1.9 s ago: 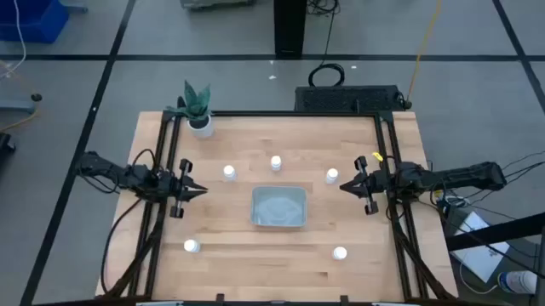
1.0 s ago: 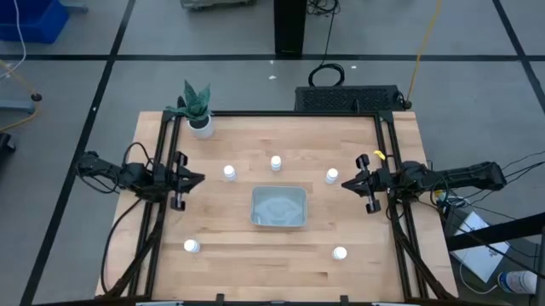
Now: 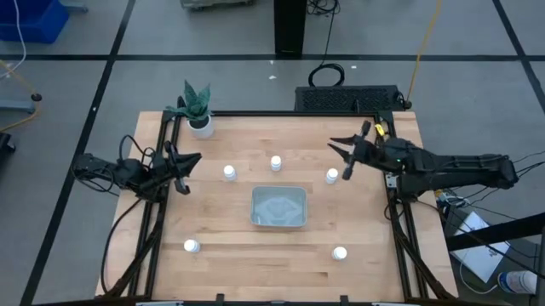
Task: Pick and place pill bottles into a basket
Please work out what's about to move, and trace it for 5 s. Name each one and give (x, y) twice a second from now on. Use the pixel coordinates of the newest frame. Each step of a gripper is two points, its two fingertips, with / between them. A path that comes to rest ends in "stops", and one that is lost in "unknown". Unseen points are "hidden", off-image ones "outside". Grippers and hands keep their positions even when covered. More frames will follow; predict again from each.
robot's right gripper: (327, 143)/(329, 139) (325, 134)/(333, 121) (323, 141)/(330, 126) (329, 154)/(335, 141) (327, 167)/(332, 154) (328, 172)/(334, 160) (330, 174)/(337, 161) (329, 181)/(336, 169) stops

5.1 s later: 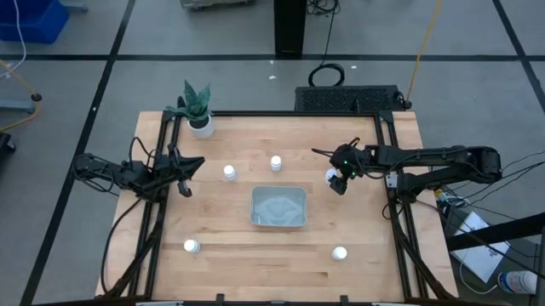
white pill bottle: (331, 176) (330, 177) (330, 177) (322, 173) (305, 168) (295, 178) (295, 186) (295, 195) (294, 203) (292, 206) (290, 208)
robot's right gripper: (328, 180)/(335, 169) (329, 178)/(333, 172) (328, 177)/(331, 172) (320, 174)/(323, 168) (307, 170)/(309, 163) (299, 181)/(300, 174) (295, 195)/(296, 188) (295, 202)/(296, 195) (294, 204)/(295, 197) (293, 208)/(293, 201) (291, 211)/(292, 201)

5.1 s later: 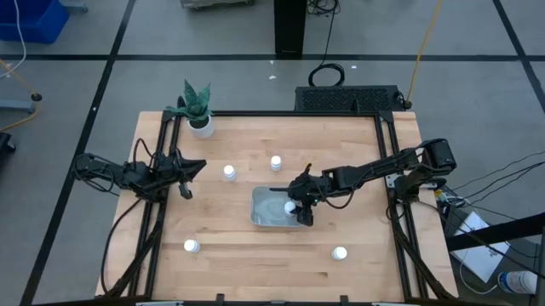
robot's right gripper: (290, 212)/(292, 200) (289, 203)/(290, 191) (306, 202)/(304, 187) (324, 230)/(322, 216) (332, 239)/(333, 227) (321, 234)/(321, 220) (333, 229)/(335, 215) (337, 243)/(341, 230) (341, 255)/(346, 241) (339, 260)/(344, 247) (341, 260)/(346, 247)

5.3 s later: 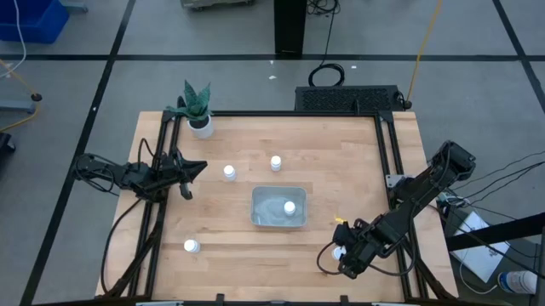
white pill bottle: (339, 253) (339, 253) (338, 253) (338, 253) (338, 254) (336, 258) (334, 265) (331, 255) stops
robot's right gripper: (341, 260)/(346, 247) (339, 261)/(345, 248) (341, 262)/(346, 249) (338, 259)/(343, 247) (338, 258)/(342, 248) (338, 259)/(341, 252) (336, 259)/(336, 256) (331, 255)/(334, 245) (332, 258)/(336, 248) (333, 252)/(338, 241) (334, 262)/(339, 251)

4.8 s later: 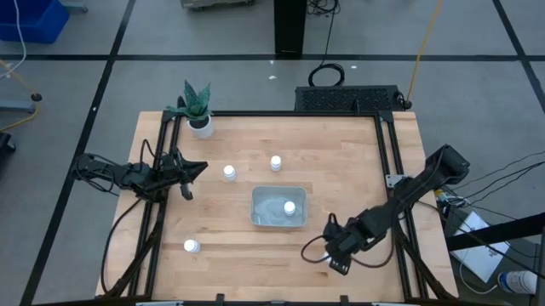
white pill bottle: (330, 256) hidden hidden hidden hidden hidden hidden (306, 223) (296, 213) stops
robot's right gripper: (337, 259)/(342, 248) (331, 262)/(336, 250) (330, 258)/(335, 246) (328, 261)/(333, 250) (329, 262)/(333, 250) (330, 260)/(334, 250) (325, 251)/(327, 243) (310, 221)/(312, 213) (301, 214)/(302, 206) (296, 212)/(297, 204) (299, 214)/(301, 206)

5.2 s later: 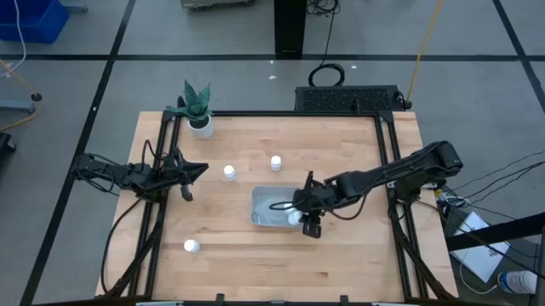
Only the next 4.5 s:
robot's right gripper: (300, 219)/(301, 212) (299, 225)/(299, 217) (301, 223)/(301, 215) (304, 221)/(305, 214) (305, 222)/(306, 215) (306, 226)/(307, 219) (303, 226)/(304, 218) (303, 228)/(303, 219) (295, 212)/(296, 201) (281, 177)/(283, 166)

